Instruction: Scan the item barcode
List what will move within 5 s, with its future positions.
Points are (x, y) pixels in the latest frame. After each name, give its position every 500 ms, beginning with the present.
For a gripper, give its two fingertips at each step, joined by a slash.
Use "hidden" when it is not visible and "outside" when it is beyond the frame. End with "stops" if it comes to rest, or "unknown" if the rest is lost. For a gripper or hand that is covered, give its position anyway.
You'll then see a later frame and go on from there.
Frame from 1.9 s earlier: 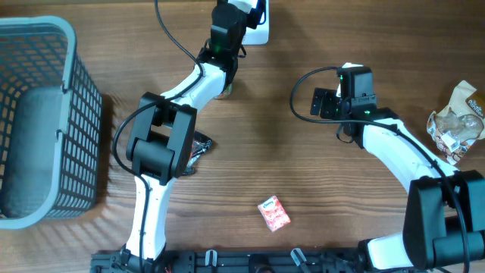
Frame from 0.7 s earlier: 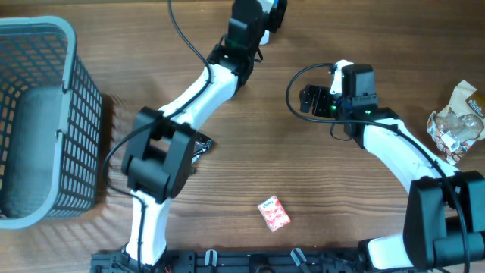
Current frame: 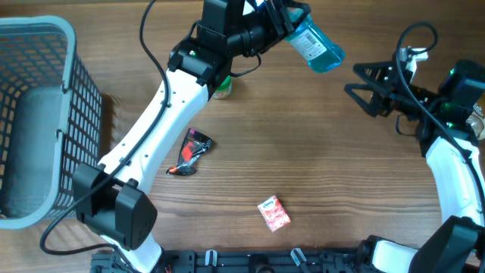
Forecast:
blue mouthwash bottle: (312, 44) (327, 47) (330, 46) (343, 43) (389, 42) (446, 72) (467, 119) (467, 141) (470, 142) stops
beige and clear snack bag: (464, 120) (464, 120) (464, 120) (464, 120) (460, 126) (457, 130) (454, 124) (447, 116) (445, 113) stops
robot's left gripper: (288, 24)/(307, 11) (305, 31)/(322, 13) (307, 31)/(322, 11) (311, 34)/(328, 14) (299, 38)/(329, 16) (296, 42)/(327, 23) (251, 40)/(290, 29) (172, 10)/outside (138, 43)/(184, 26) (126, 69)/(168, 47) (85, 68)/(141, 52)
robot's right gripper: (353, 69)/(345, 87) (332, 38)/(323, 61) (338, 40)/(329, 56) (347, 43)/(337, 58) (394, 38)/(382, 52) (469, 74)/(458, 92) outside outside (350, 65)/(388, 78) (278, 43)/(313, 39) (205, 64)/(237, 49)

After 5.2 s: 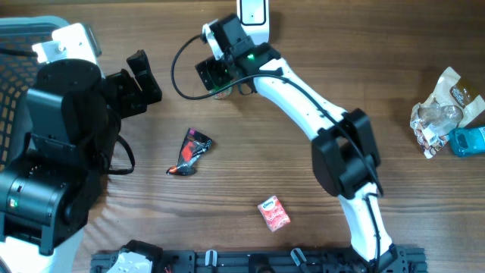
small jar with green lid: (219, 81) (219, 81) (219, 81) (249, 115) (244, 105) (255, 101) (268, 124) stops
robot's left gripper: (86, 70)/(142, 55) (93, 67)/(148, 52) (93, 69)/(148, 54) (93, 62)/(148, 46) (97, 58)/(152, 44) (85, 55)/(141, 39) (83, 52)/(142, 39) (82, 60)/(140, 48) (69, 66)/(123, 41) (84, 76)/(136, 54) (85, 77)/(137, 56)
robot's right gripper: (202, 73)/(231, 55) (205, 84)/(230, 68) (210, 87)/(228, 75) (238, 118)/(252, 101) (242, 112)/(246, 94) (257, 109)/(253, 87) (276, 136)/(262, 115) (279, 137)/(266, 107) (257, 77)/(294, 83) (259, 115)/(295, 119) (259, 126)/(282, 128)

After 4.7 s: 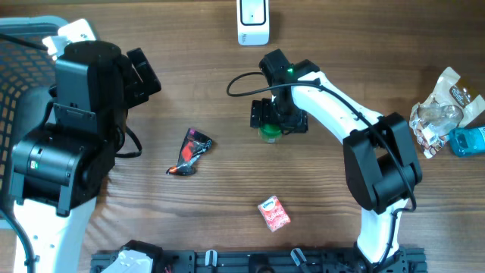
small jar with green lid: (271, 125) (264, 123) (258, 121) hidden hidden hidden hidden (245, 4) (249, 3) hidden hidden
robot's left gripper: (85, 76)/(137, 55) (85, 79)/(137, 58) (87, 83)/(138, 61) (89, 92)/(139, 69) (85, 90)/(136, 66) (80, 86)/(131, 62) (80, 86)/(131, 61) (80, 86)/(131, 61) (79, 86)/(130, 61) (79, 87)/(129, 62) (79, 90)/(129, 65)
robot's right gripper: (256, 126)/(289, 130) (256, 139)/(280, 143) (248, 116)/(266, 136) (244, 104)/(259, 129) (259, 9)/(283, 8) outside outside (239, 5)/outside (241, 8)/outside outside outside

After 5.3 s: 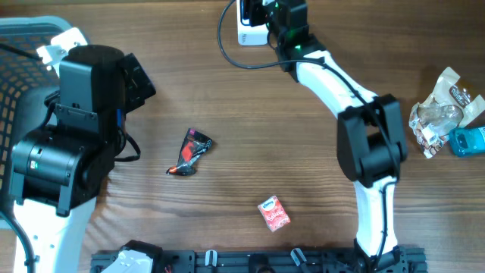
blue mouthwash bottle: (471, 141) (471, 141) (471, 141) (471, 141) (471, 141) (471, 141) hidden hidden (479, 173) stops
small jar with green lid: hidden (243, 3) (245, 3) (247, 2) hidden (387, 78) (433, 94) (430, 81) stops
beige and clear snack bag: (446, 112) (446, 112) (446, 112) (446, 112) (446, 112) (446, 112) (461, 132) stops
robot's left gripper: (79, 88)/(129, 63) (78, 84)/(129, 59) (83, 82)/(133, 58) (80, 79)/(130, 54) (87, 75)/(137, 51) (176, 64)/(219, 54) (205, 76)/(246, 72) (174, 75)/(217, 69) (132, 87)/(175, 78) (100, 77)/(150, 61) (124, 123)/(168, 121)
robot's right gripper: outside (236, 7)/outside (238, 4)/outside (240, 1)/outside outside (382, 65)/(399, 81) (424, 81)/(446, 108) (361, 47)/(399, 68) (241, 119)/(273, 128) (185, 140)/(215, 150) (301, 105)/(329, 126)

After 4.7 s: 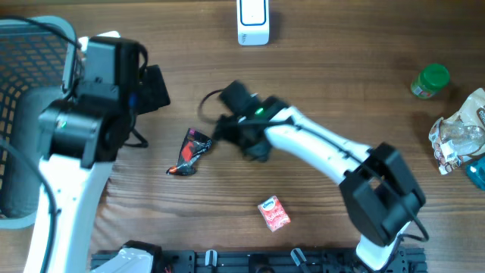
black and red packet: (190, 152) (190, 152) (189, 155) (188, 159) (188, 160) (227, 90) (247, 61) (248, 41) (241, 20) hidden hidden
robot's left gripper: (102, 92)/(152, 79) (158, 144)/(197, 154) (163, 154)/(194, 167) (176, 155)/(186, 160) (176, 156)/(176, 156) (235, 96)/(235, 96) (242, 60)/(242, 60) (242, 64)/(242, 65) (238, 17)/(238, 17) (231, 12)/(231, 12) (250, 23)/(250, 23)
robot's right gripper: (219, 138)/(251, 153) (318, 102)/(347, 122) (315, 99)/(343, 118) (315, 99)/(343, 118) (315, 98)/(343, 117) (325, 103)/(355, 120) (336, 110)/(367, 128) (339, 114)/(371, 131) (339, 111)/(370, 128) (339, 106)/(370, 123) (339, 102)/(369, 119)

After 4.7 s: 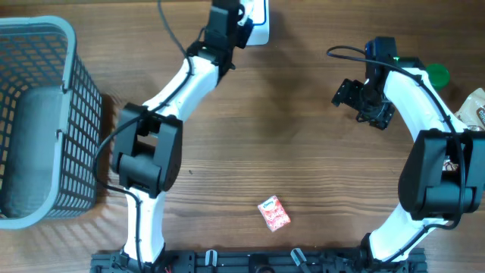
black and red packet: hidden hidden (239, 12) hidden hidden hidden (259, 74) (259, 74) (260, 74) (263, 76) (265, 76)
robot's left gripper: (240, 11)/(240, 11) (245, 25)/(245, 25) (237, 15)/(237, 15) (233, 21)/(233, 21) (259, 20)/(259, 21) (292, 37)/(299, 43) (177, 3)/(220, 17) outside/(183, 9) (130, 2)/(178, 12) stops
robot's right gripper: (339, 105)/(369, 122) (339, 101)/(369, 119) (333, 111)/(358, 130) (331, 109)/(356, 128) (371, 68)/(393, 94) (451, 86)/(473, 122) (293, 61)/(325, 77) (260, 52)/(291, 62) (253, 61)/(280, 71) (260, 66)/(274, 71) (262, 65)/(271, 69)

